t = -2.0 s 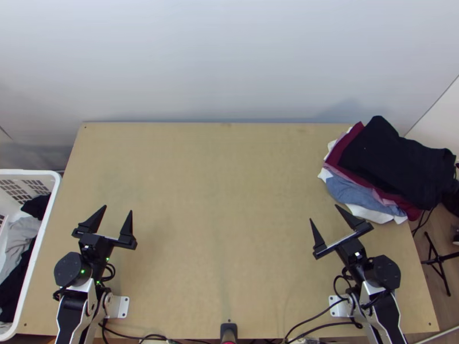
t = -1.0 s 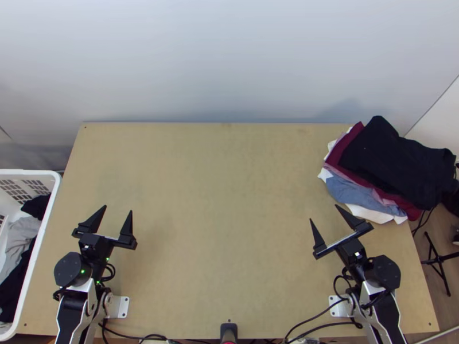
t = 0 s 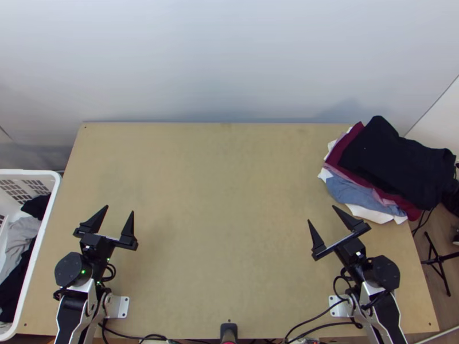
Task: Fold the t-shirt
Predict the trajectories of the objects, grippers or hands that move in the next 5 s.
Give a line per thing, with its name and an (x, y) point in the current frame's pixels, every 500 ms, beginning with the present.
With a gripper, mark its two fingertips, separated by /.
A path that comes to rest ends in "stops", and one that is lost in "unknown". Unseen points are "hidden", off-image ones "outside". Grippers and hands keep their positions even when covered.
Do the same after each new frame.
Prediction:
dark navy t-shirt: (26, 236) (26, 236) (26, 236) (26, 236) (26, 236) (26, 236) (26, 236) (26, 236) (23, 232) (29, 219) (93, 223)
robot's left gripper: (112, 207)/(138, 214) (117, 208)/(142, 215) (112, 206)/(138, 215) (62, 196)/(93, 196) (3, 236)/(31, 228) (1, 271)/(24, 261) (15, 277)/(33, 267) (35, 275)/(40, 272) (9, 248)/(9, 248) outside (87, 145)/(87, 145)
robot's right gripper: (306, 220)/(332, 205) (305, 221)/(332, 205) (310, 216)/(338, 200) (316, 178)/(346, 163) (300, 153)/(326, 142) (305, 146)/(331, 139) (303, 141)/(332, 134) (303, 142)/(333, 133) (295, 149)/(323, 138) (311, 149)/(341, 142) (338, 170)/(368, 168)

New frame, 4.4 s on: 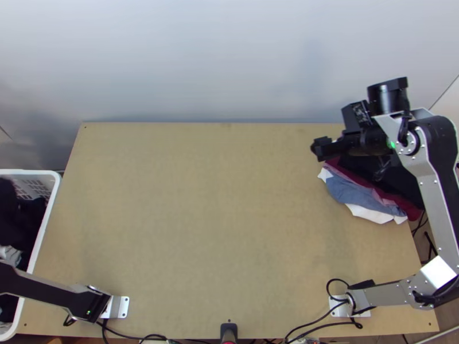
dark navy t-shirt: (16, 219) (80, 222) (144, 226) (208, 229) stops
robot's left gripper: outside (63, 149)/(63, 149) (196, 187)/(198, 188) (201, 215)/(218, 232) (149, 201)/(168, 210) (136, 208)/(157, 215) (140, 231)/(159, 246) (138, 233)/(153, 250) (140, 228)/(155, 246) (143, 225)/(156, 245) (147, 228)/(156, 244)
robot's right gripper: (306, 148)/(335, 140) (333, 164)/(364, 161) (351, 197)/(382, 198) (347, 217)/(377, 218) (319, 227)/(345, 220) (285, 246)/(299, 234) (272, 254)/(283, 244) (267, 254)/(276, 246) (268, 266)/(277, 258) (272, 280)/(279, 271) (271, 287)/(274, 282)

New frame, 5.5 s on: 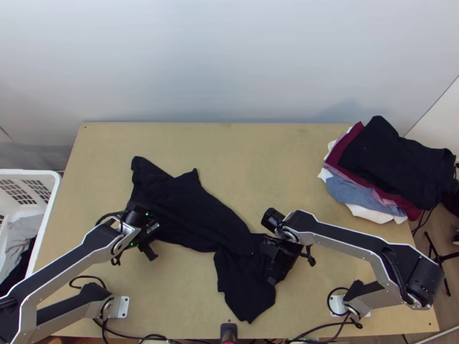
dark navy t-shirt: (208, 229) (206, 229) (192, 214) (189, 201) (212, 189) (222, 228) (222, 248) (219, 232) (219, 214) stops
robot's left gripper: (150, 233)/(150, 234) (135, 221)/(135, 221) (111, 205)/(111, 205) (77, 193)/(77, 193) (43, 166)/(43, 166) (30, 207)/(30, 207) (10, 237)/(10, 237) (100, 174)/(100, 174) (122, 151)/(122, 151) (148, 158)/(148, 158) (146, 159)/(146, 159)
robot's right gripper: (270, 286)/(270, 286) (271, 275)/(271, 275) (274, 244)/(274, 244) (287, 203)/(287, 203) (335, 136)/(335, 136) (396, 164)/(396, 164) (422, 198)/(422, 198) (326, 153)/(326, 153) (293, 138)/(293, 138) (269, 142)/(269, 142) (274, 145)/(274, 145)

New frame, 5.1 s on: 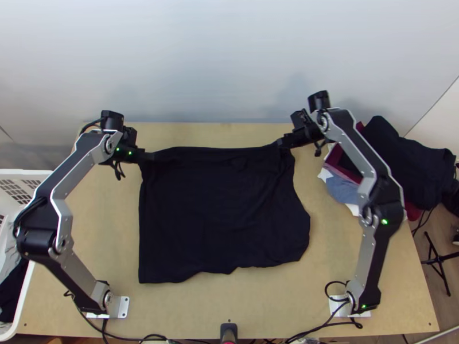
dark navy t-shirt: (219, 212) (220, 220) stops
robot's left gripper: (146, 160)/(146, 160) (152, 179)/(152, 179) (143, 196)/(143, 196) (130, 194)/(145, 198) (138, 206)/(159, 219) (151, 246)/(164, 268) (155, 256)/(164, 281) (156, 254)/(163, 280) (157, 254)/(163, 280) (157, 255)/(162, 280) (156, 261)/(160, 282)
robot's right gripper: (277, 146)/(277, 146) (290, 168)/(290, 168) (288, 189)/(288, 189) (281, 197)/(295, 192) (292, 207)/(308, 200) (295, 248)/(309, 237) (290, 260)/(303, 247) (295, 259)/(309, 245) (291, 262)/(305, 249) (288, 263)/(299, 252) (288, 261)/(295, 254)

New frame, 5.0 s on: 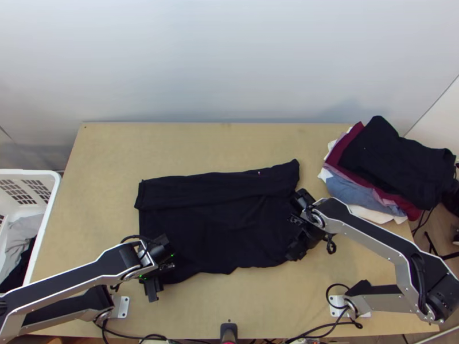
dark navy t-shirt: (222, 222) (222, 221) (222, 213) (222, 205) (222, 200) stops
robot's left gripper: (156, 261)/(160, 282) (158, 266)/(158, 266) (150, 252)/(150, 252) (138, 228)/(138, 228) (140, 220)/(140, 220) (143, 209)/(143, 209) (148, 202)/(148, 202) (149, 197)/(151, 201) (132, 184)/(146, 201) (107, 167)/(126, 181) (113, 195)/(132, 199)
robot's right gripper: (288, 261)/(295, 254) (290, 256)/(290, 256) (300, 256)/(300, 256) (305, 230)/(305, 230) (292, 201)/(292, 201) (289, 195)/(289, 195) (289, 192)/(289, 192) (288, 192)/(290, 191) (285, 191)/(296, 188) (290, 189)/(302, 185) (285, 190)/(286, 190)

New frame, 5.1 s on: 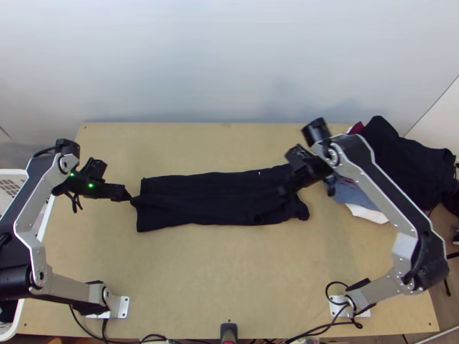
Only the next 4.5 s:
dark navy t-shirt: (221, 198) (221, 198) (221, 198) (221, 198) (221, 198) (221, 198) (221, 198) (223, 198) (220, 198) (199, 198)
robot's left gripper: (114, 197)/(132, 200) (121, 198)/(137, 194) (127, 204)/(142, 198) (131, 205)/(146, 199) (127, 205)/(143, 200) (130, 207)/(146, 202) (139, 207)/(155, 203) (151, 208)/(166, 202) (161, 205)/(163, 204) (139, 202)/(140, 202)
robot's right gripper: (278, 191)/(279, 191) (255, 188)/(255, 188) (253, 191)/(253, 191) (255, 193)/(255, 193) (255, 194)/(255, 194) (256, 194)/(256, 194) (257, 196)/(257, 196) (258, 196)/(258, 196) (257, 195)/(257, 195) (264, 181)/(264, 181)

